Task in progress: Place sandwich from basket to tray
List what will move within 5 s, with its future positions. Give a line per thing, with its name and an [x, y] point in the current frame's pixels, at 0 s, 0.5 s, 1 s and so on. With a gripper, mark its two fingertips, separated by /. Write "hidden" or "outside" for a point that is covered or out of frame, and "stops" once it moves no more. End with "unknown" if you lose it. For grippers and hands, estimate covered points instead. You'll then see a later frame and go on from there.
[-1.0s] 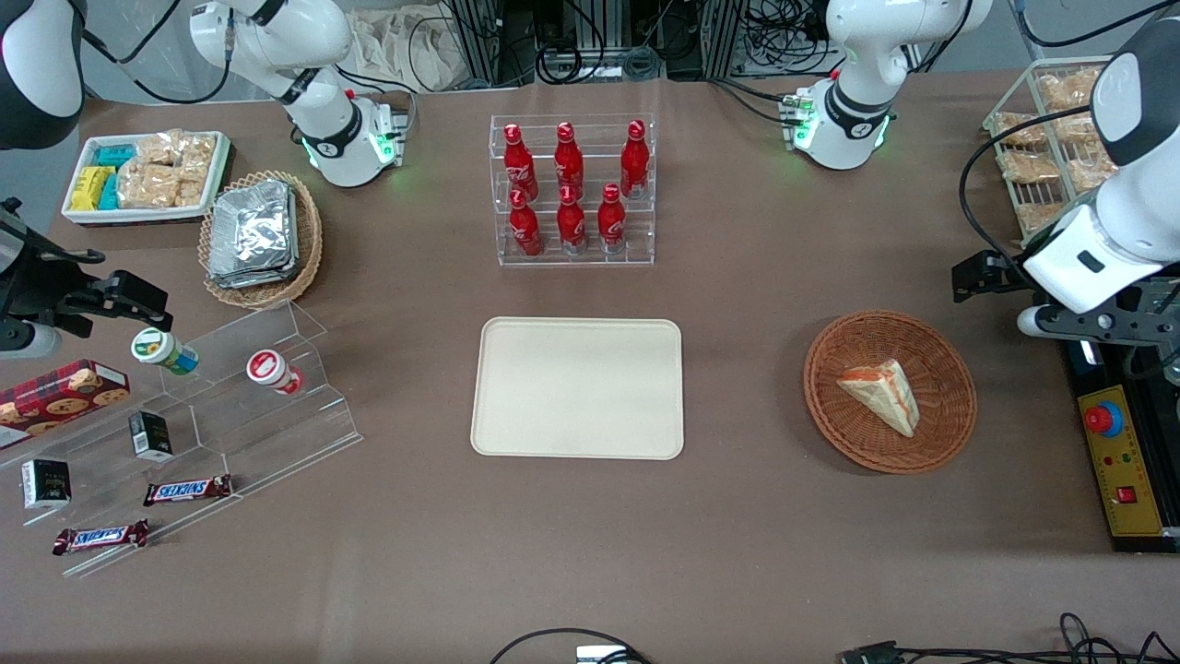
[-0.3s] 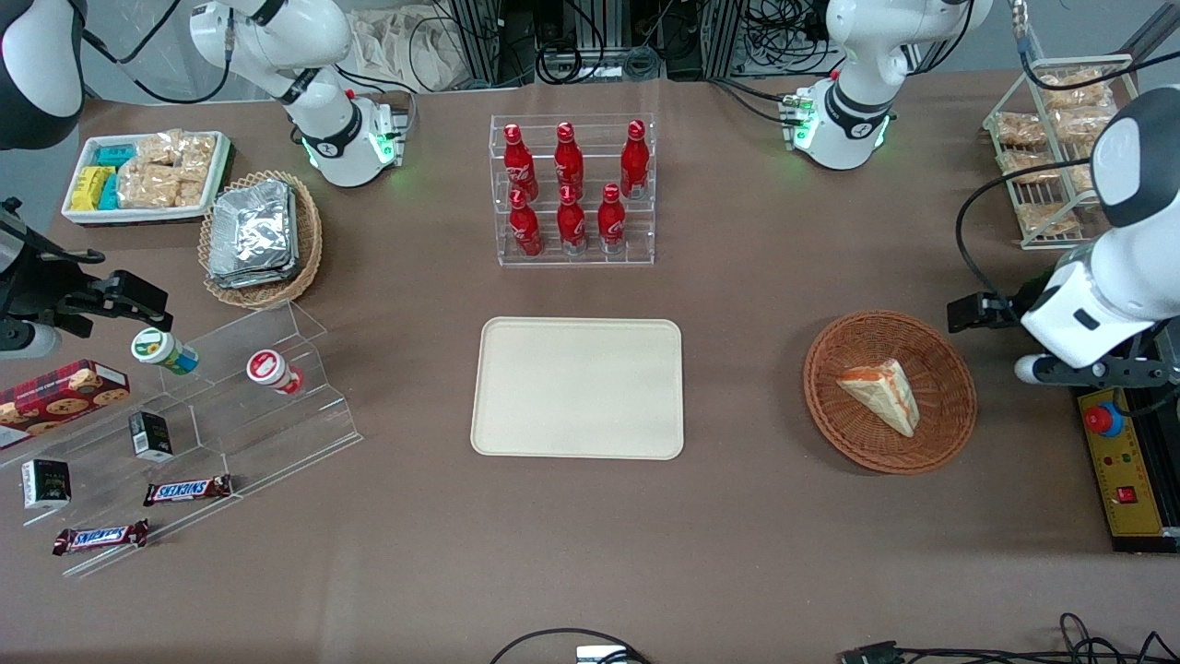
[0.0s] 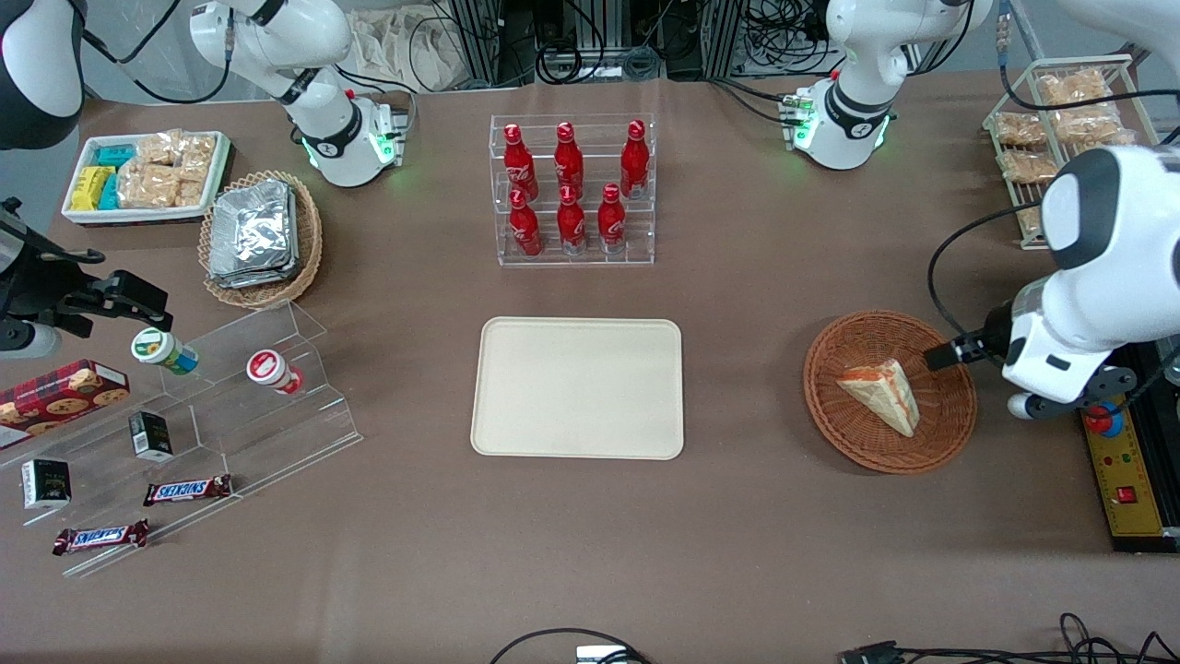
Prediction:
wrapped triangular sandwich: [883, 393] [883, 393] [883, 393] [888, 395] [905, 402] [905, 401] [784, 394] hidden hidden hidden [647, 400]
gripper: [932, 361]/[990, 341] [892, 397]/[930, 363] [873, 410]/[902, 372] [866, 405]/[887, 378] [890, 404]/[902, 390] [927, 391]/[938, 385] [778, 362]/[792, 362] [666, 375]/[677, 375] [647, 385]/[663, 385] [631, 393]/[682, 392] [699, 367]/[756, 360]

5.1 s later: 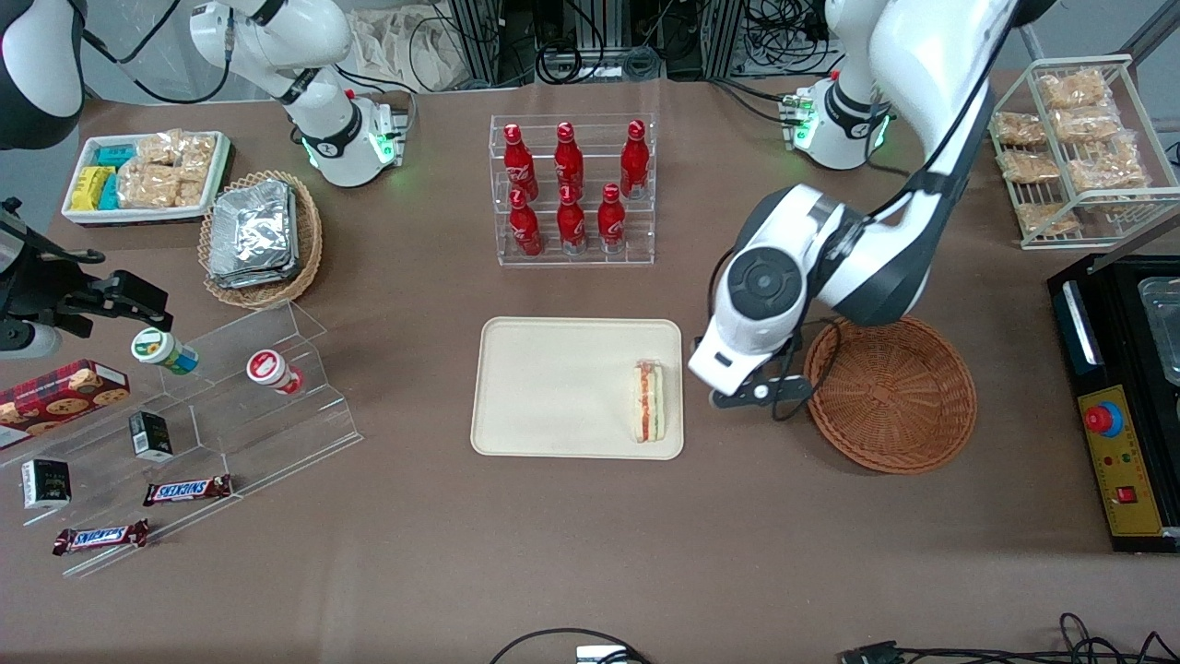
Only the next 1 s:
gripper: [718, 359]/[776, 350] [805, 316]/[867, 310] [888, 305]/[956, 304]

